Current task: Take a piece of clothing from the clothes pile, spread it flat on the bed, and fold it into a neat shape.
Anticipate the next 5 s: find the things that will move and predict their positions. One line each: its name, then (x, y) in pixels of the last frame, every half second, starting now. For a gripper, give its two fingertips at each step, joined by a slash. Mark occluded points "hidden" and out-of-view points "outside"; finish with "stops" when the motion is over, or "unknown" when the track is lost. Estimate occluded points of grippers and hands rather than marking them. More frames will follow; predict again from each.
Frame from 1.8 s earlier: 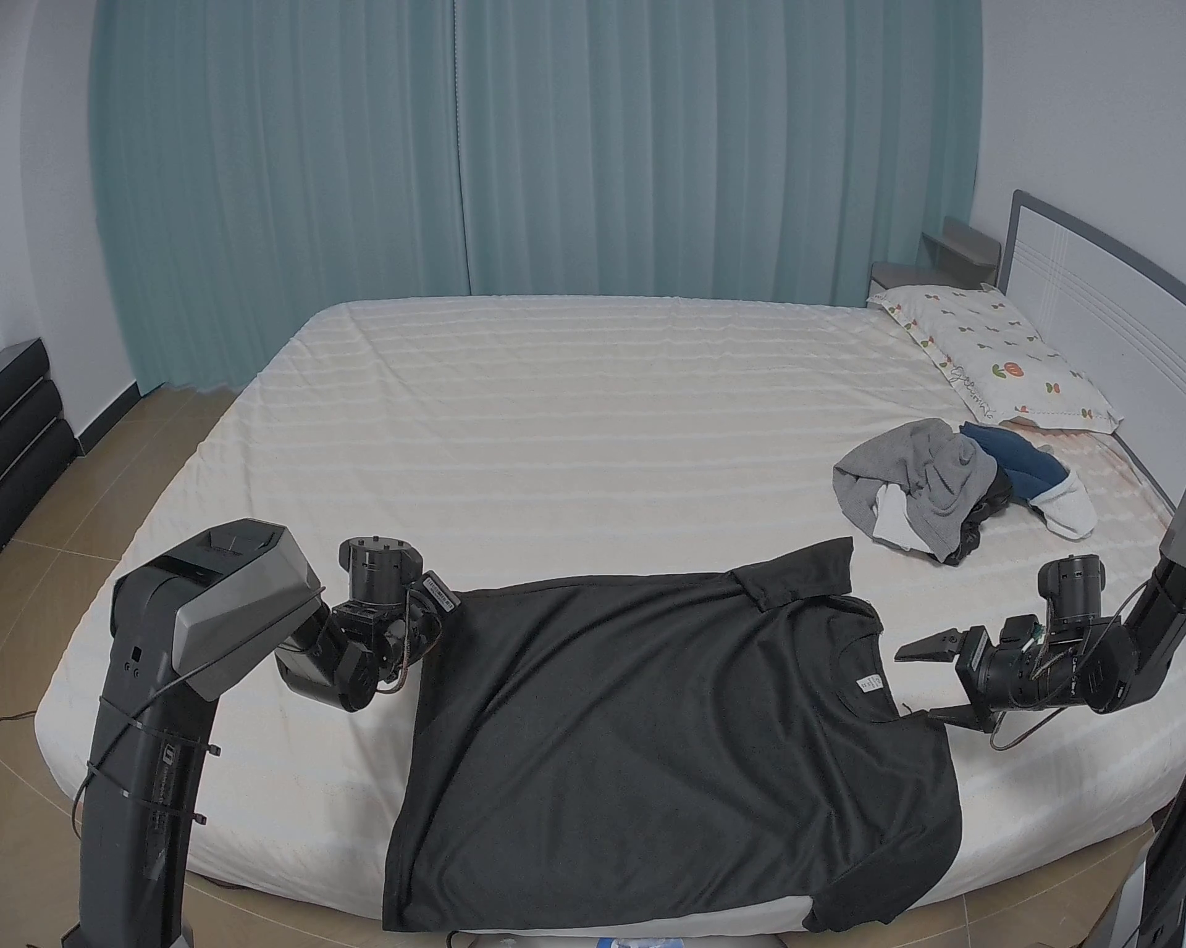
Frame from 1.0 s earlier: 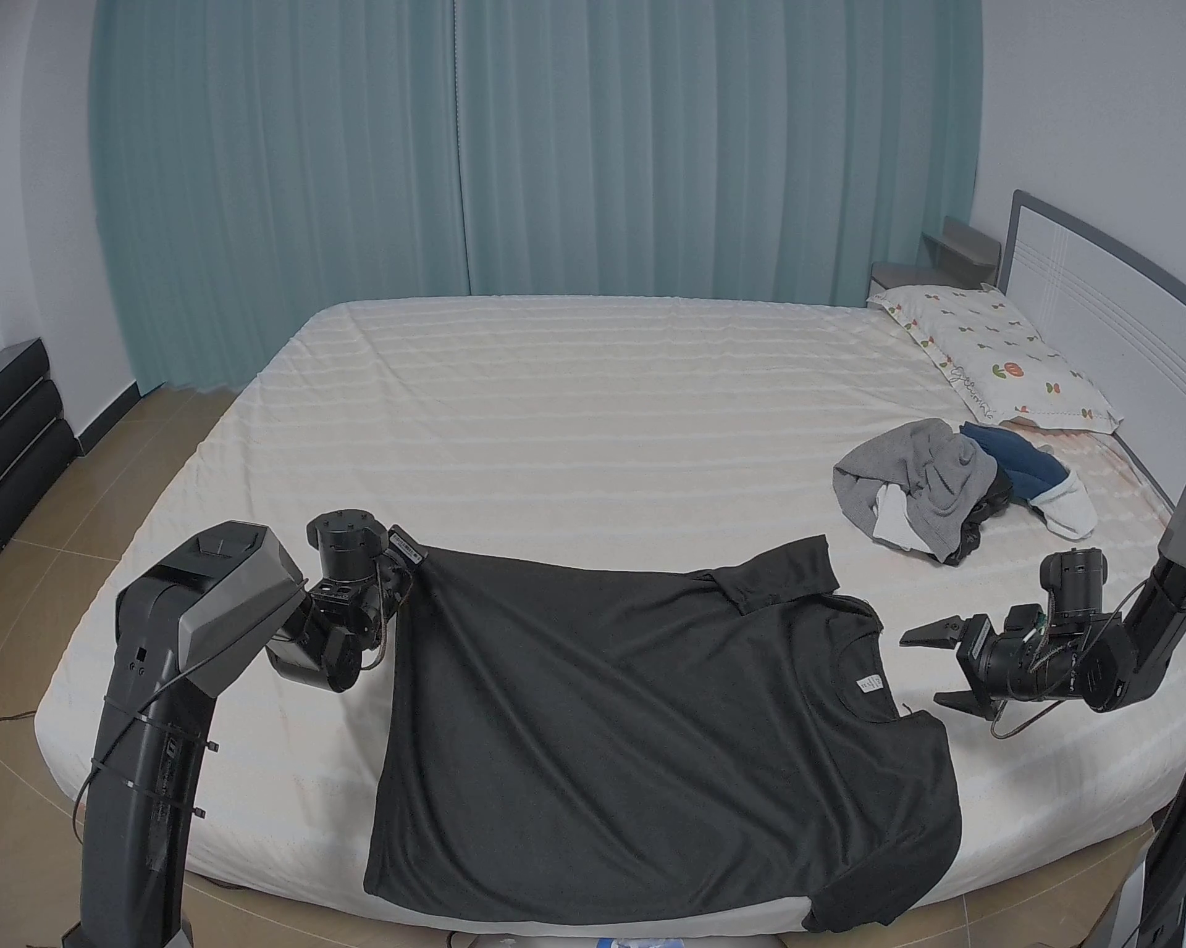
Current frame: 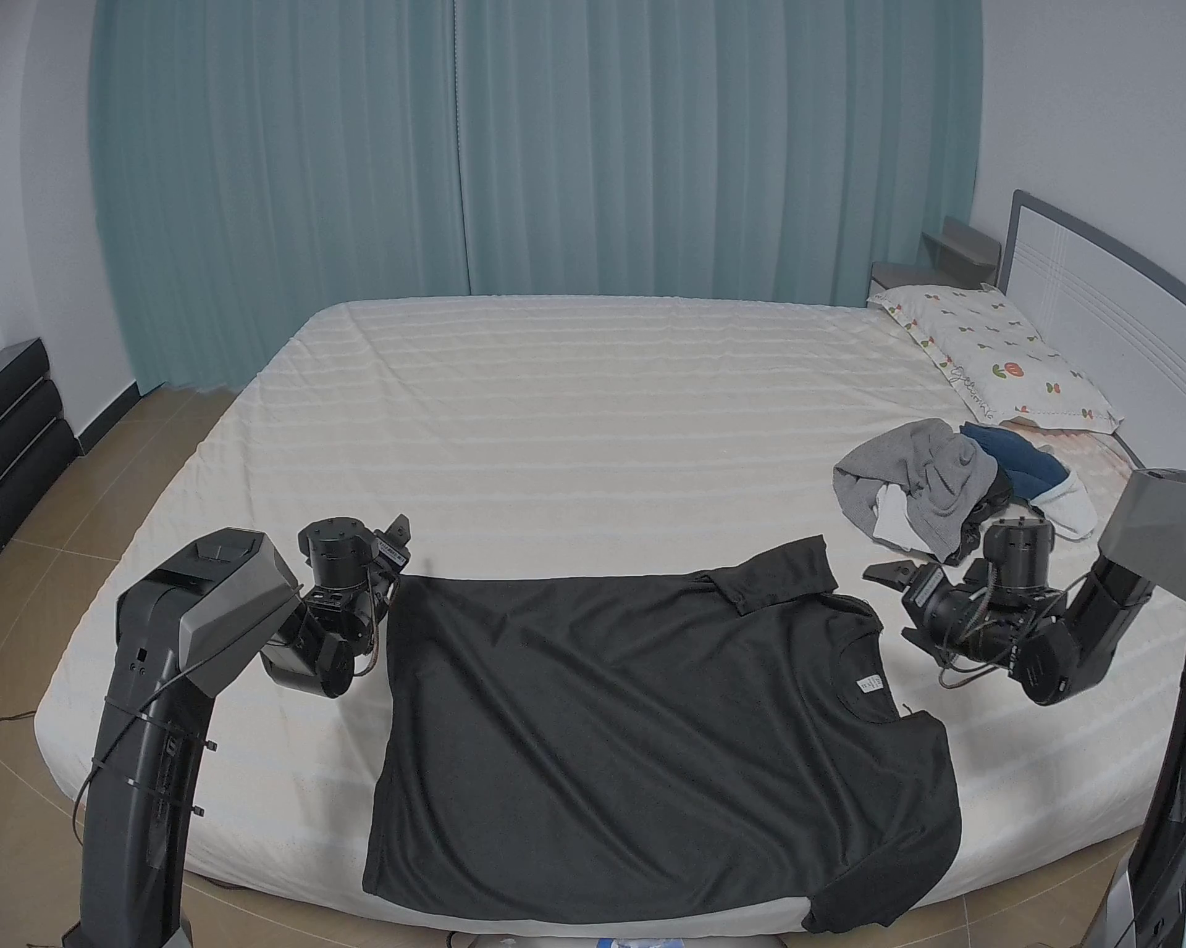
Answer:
robot's left gripper: (361, 571)/(400, 520) (374, 607)/(408, 549) stops
robot's right gripper: (870, 566)/(906, 624) (776, 539)/(822, 592) (746, 552)/(794, 600) (744, 485)/(788, 532) (755, 449)/(801, 485) (768, 421)/(814, 460) (799, 481)/(845, 519) (796, 510)/(844, 543) (820, 537)/(825, 540) (844, 495)/(847, 497) (847, 495)/(850, 497)

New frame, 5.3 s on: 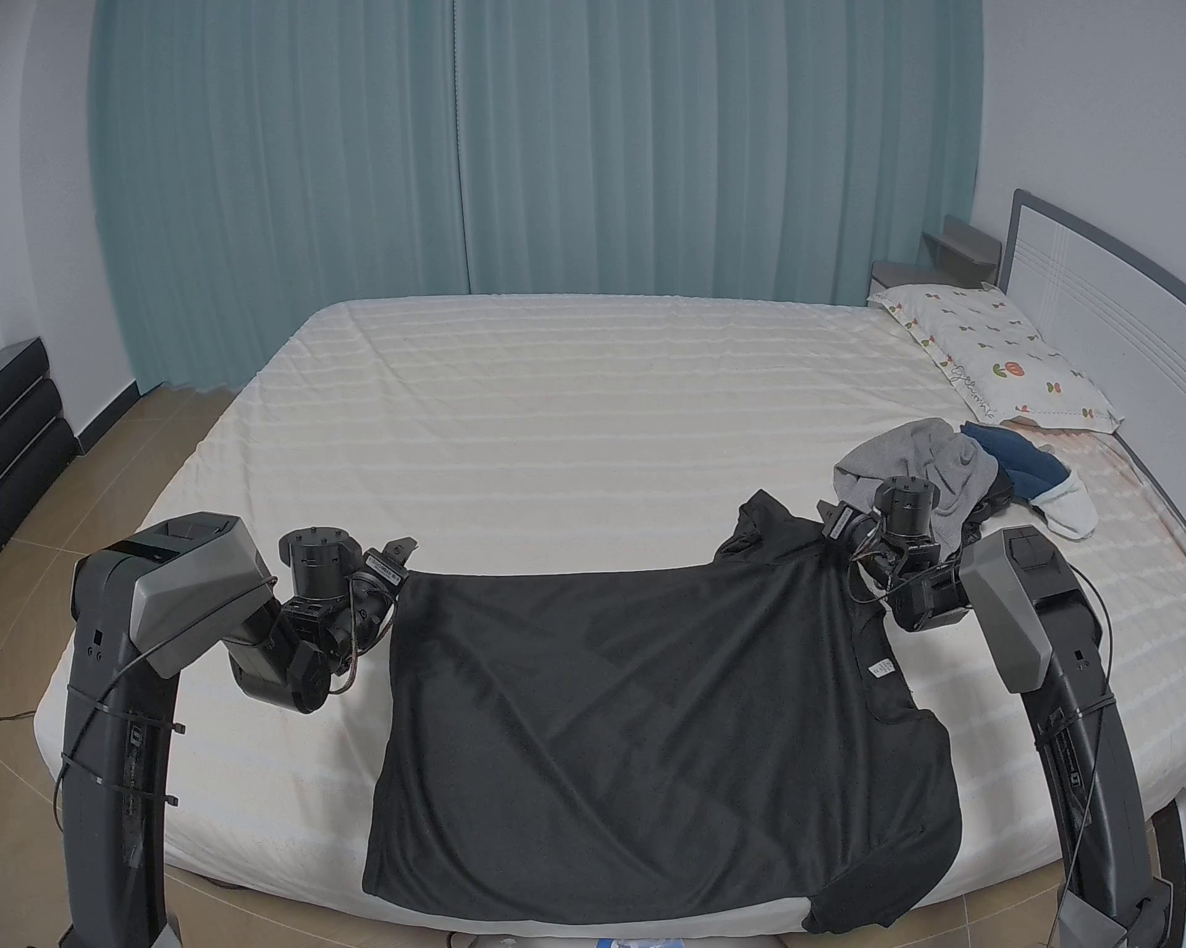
black T-shirt: (667, 731) (667, 731) (667, 731) (667, 731) (665, 729) (659, 724) (654, 720) (650, 717) (649, 718) (649, 718) (649, 683)
robot's left gripper: (379, 601)/(412, 543) (379, 594)/(416, 538) (388, 570)/(433, 520) (405, 578)/(451, 533) (396, 585)/(444, 542) (413, 566)/(416, 563) (385, 541)/(388, 538) (367, 538)/(369, 535) (351, 560)/(388, 521) (341, 570)/(384, 517) (341, 668)/(389, 613)
robot's right gripper: (825, 497)/(860, 517) (843, 517)/(892, 551) (912, 559)/(943, 609) (942, 572)/(962, 628) (941, 575)/(962, 632) (939, 576)/(959, 633) (938, 577)/(959, 634) (939, 577)/(960, 634) (937, 582)/(958, 639) (924, 602)/(951, 655) (923, 638)/(952, 689)

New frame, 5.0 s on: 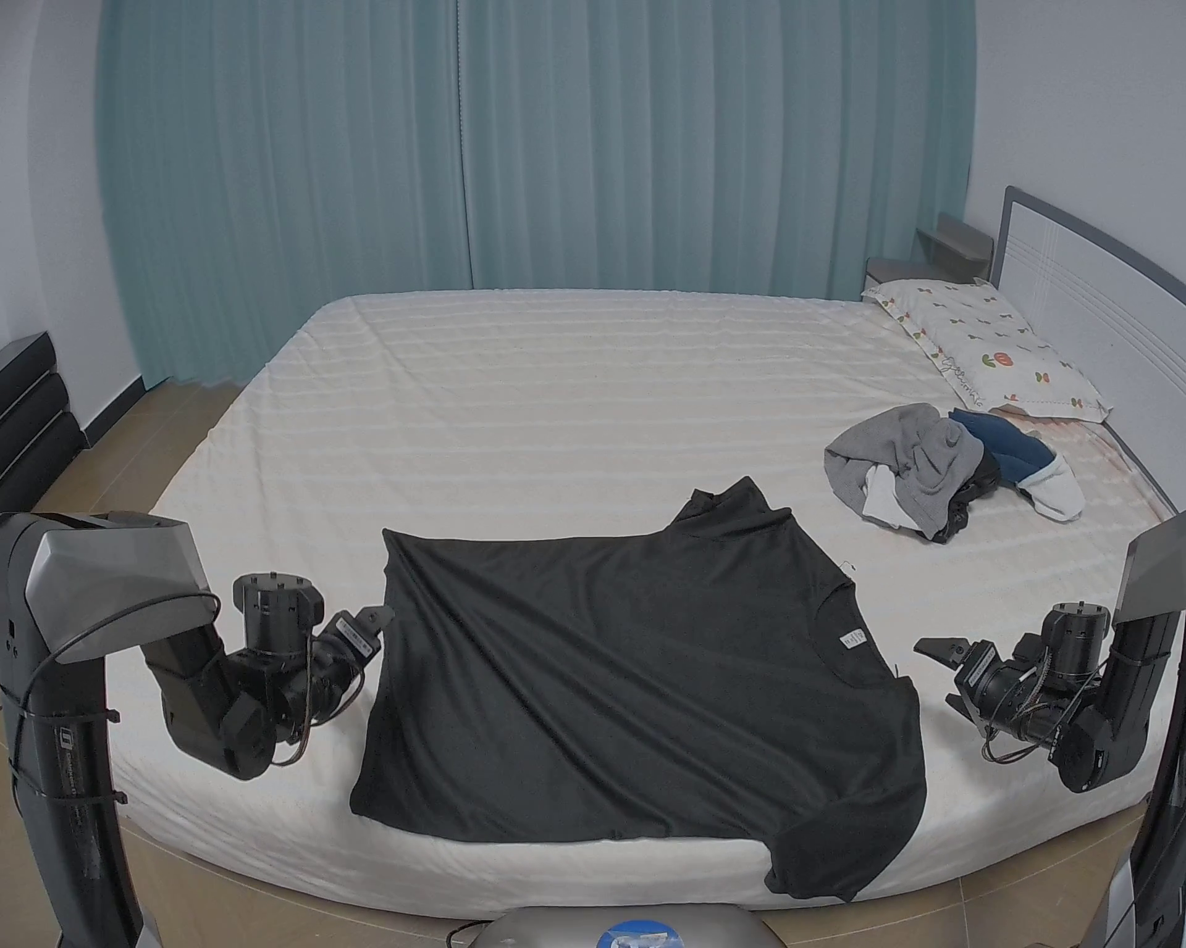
black T-shirt: (649, 683) (647, 646) (647, 644) (647, 644) (647, 644) (647, 644) (646, 645) (644, 647) (641, 650) stops
robot's left gripper: (341, 668)/(389, 613) (354, 754)/(407, 704) (359, 768)/(420, 728) (372, 764)/(384, 757) (351, 779)/(356, 778) (347, 770)/(401, 739) (363, 756)/(418, 723) (369, 761)/(373, 759) (346, 765)/(351, 763) (330, 776)/(334, 774) (336, 775)/(341, 774)
robot's right gripper: (923, 638)/(952, 689) (919, 660)/(948, 711) (918, 665)/(947, 716) (918, 666)/(947, 717) (917, 672)/(948, 722) (912, 677)/(943, 727) (911, 676)/(942, 725) (911, 676)/(943, 725) (907, 692)/(942, 736) (891, 704)/(929, 743) (878, 683)/(917, 720)

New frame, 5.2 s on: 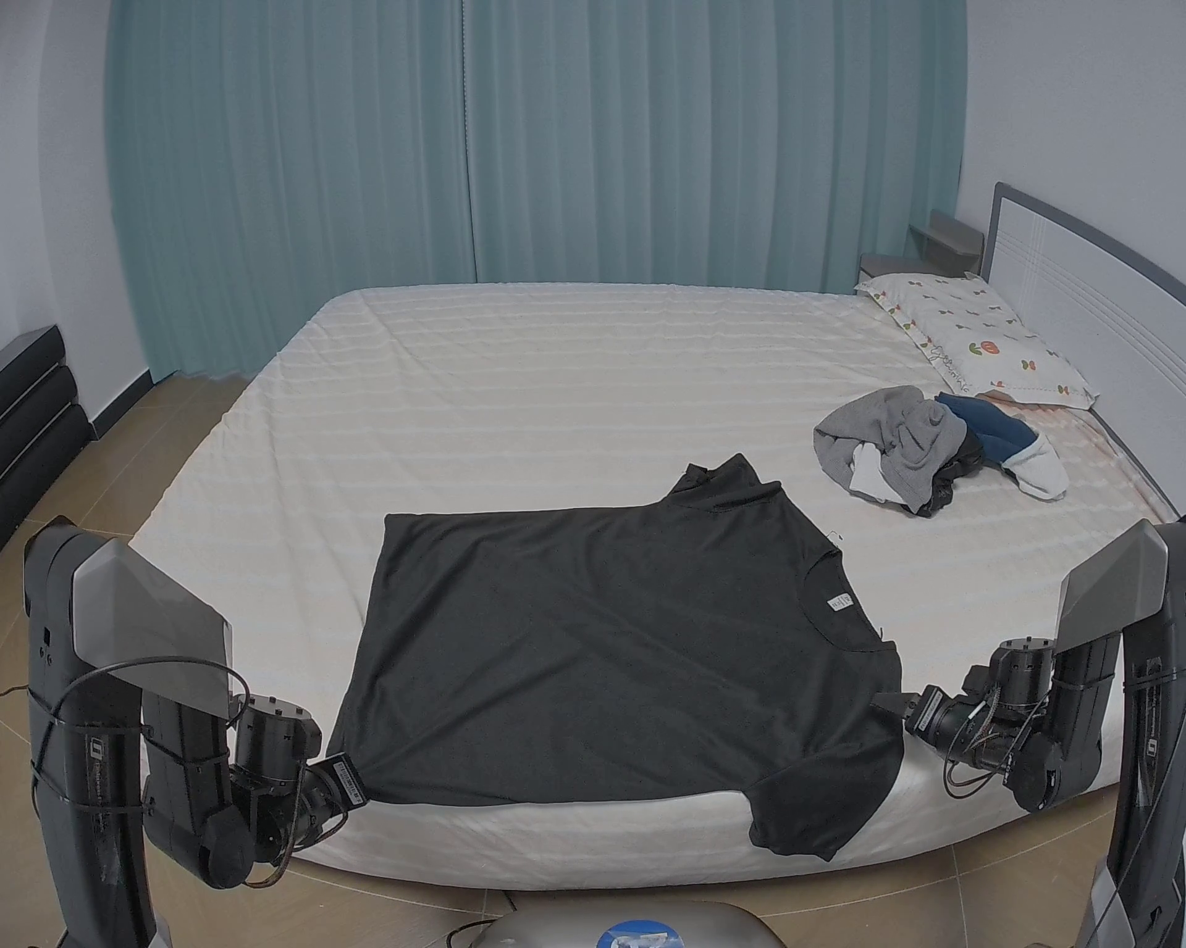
robot's left gripper: (338, 774)/(343, 773) (340, 772)/(345, 770) (347, 768)/(359, 763) (336, 776)/(400, 746) (337, 765)/(402, 767) (335, 780)/(402, 782) (355, 795)/(421, 799) (351, 781)/(415, 782) (366, 789)/(378, 789) (361, 786)/(365, 786) (354, 721)/(356, 720)
robot's right gripper: (878, 690)/(909, 715) (921, 690)/(923, 692) (919, 692)/(921, 693) (894, 674)/(934, 706) (894, 674)/(932, 709) (890, 675)/(929, 710) (890, 675)/(929, 709) (889, 675)/(927, 709) (889, 675)/(928, 710) (887, 685)/(926, 719) (874, 694)/(914, 724)

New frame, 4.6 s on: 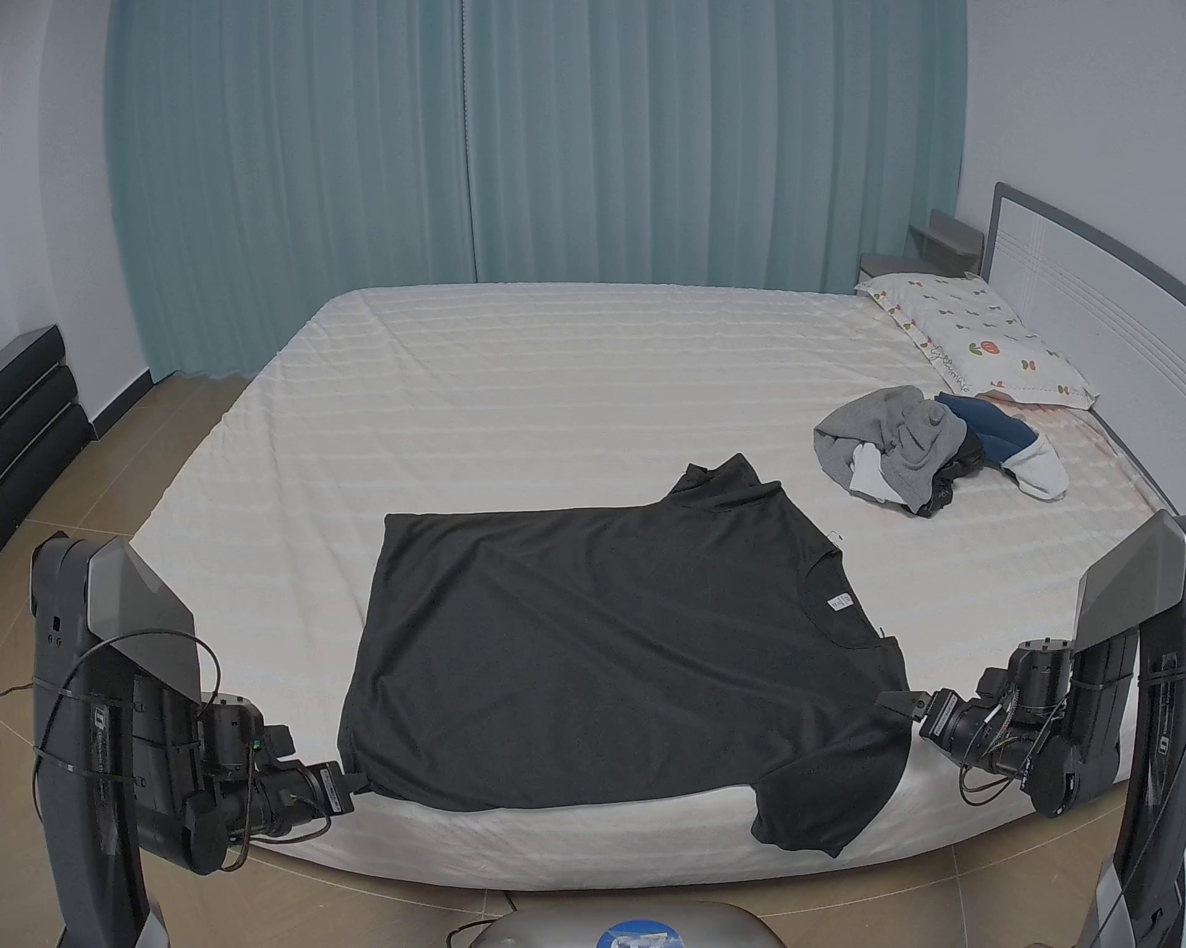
robot's left gripper: (361, 779)/(364, 778) (353, 718)/(355, 716) (350, 708)/(352, 706) (351, 710)/(353, 708) (352, 711)/(354, 709) (352, 712)/(354, 709) (352, 712)/(354, 709) (351, 712)/(354, 710) (340, 714)/(343, 712) (323, 730)/(327, 729) (305, 754)/(308, 753)
robot's right gripper: (884, 690)/(924, 724) (877, 692)/(908, 715) (888, 650)/(891, 651) (860, 628)/(899, 657) (867, 689)/(907, 717) (848, 719)/(890, 739) (845, 707)/(887, 727) (876, 724)/(879, 726) (904, 746)/(906, 747) (911, 761)/(914, 761) (912, 789)/(914, 789)

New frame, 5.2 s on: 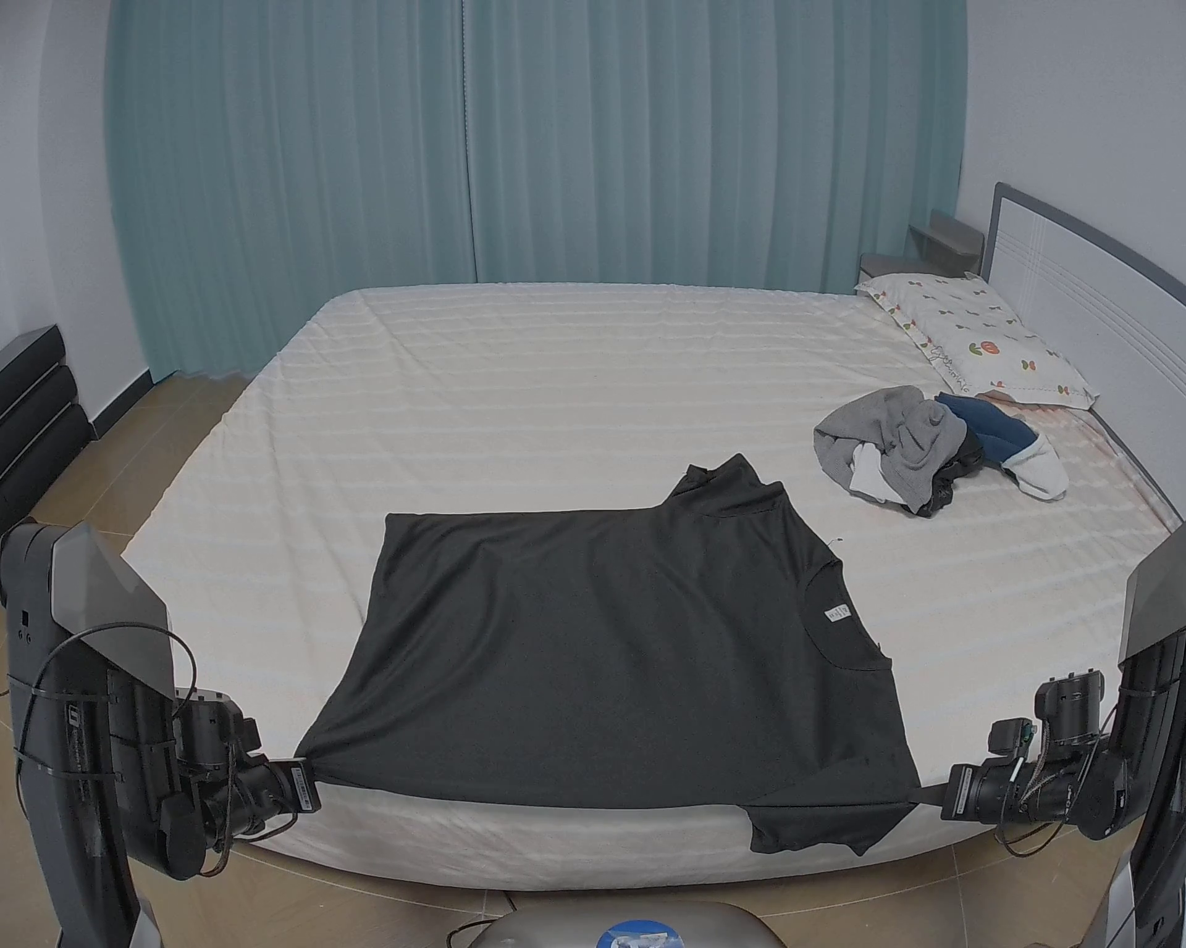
black T-shirt: (628, 659) (627, 676) (622, 699) (625, 673) (626, 654) (626, 647) stops
robot's left gripper: (300, 766)/(304, 766) (293, 787)/(297, 788) (284, 821)/(288, 822) (280, 768)/(284, 768) (306, 682)/(309, 680) (301, 670)/(305, 668) (304, 671)/(308, 669) (340, 643)/(343, 640) (347, 643)/(350, 641) (355, 644)/(358, 642) (337, 666)/(385, 626)
robot's right gripper: (916, 789)/(919, 789) (923, 814)/(926, 815) (934, 828)/(937, 828) (941, 774)/(944, 774) (933, 693)/(936, 694) (929, 675)/(931, 676) (927, 666)/(929, 667) (897, 646)/(899, 646) (882, 643)/(884, 644) (875, 646)/(877, 647) (854, 637)/(896, 657)

